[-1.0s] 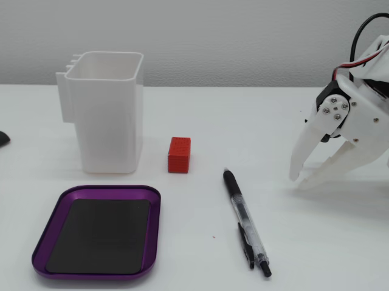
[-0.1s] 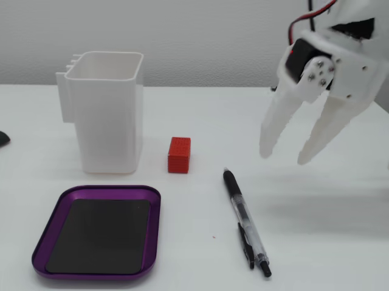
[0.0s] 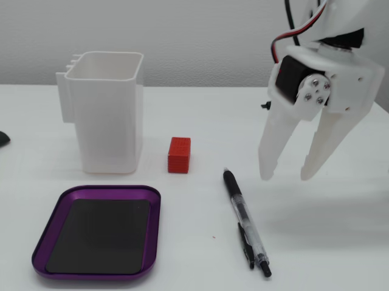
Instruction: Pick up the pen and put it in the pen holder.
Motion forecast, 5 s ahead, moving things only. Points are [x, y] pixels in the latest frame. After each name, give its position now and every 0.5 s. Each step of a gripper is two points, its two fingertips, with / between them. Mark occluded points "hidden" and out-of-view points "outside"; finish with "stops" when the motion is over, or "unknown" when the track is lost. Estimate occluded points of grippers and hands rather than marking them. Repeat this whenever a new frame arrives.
black and clear pen: [246, 222] [246, 222] [246, 222] [252, 229] hidden hidden [66, 27] [66, 49] [92, 101] [97, 112] [97, 112]
white robot gripper: [266, 179]/[305, 179] [228, 212]/[270, 214] [218, 226]/[259, 226] [239, 223]/[261, 223] outside outside [67, 21]/[67, 33] [64, 44]/[64, 59] [75, 28]/[79, 49] outside outside

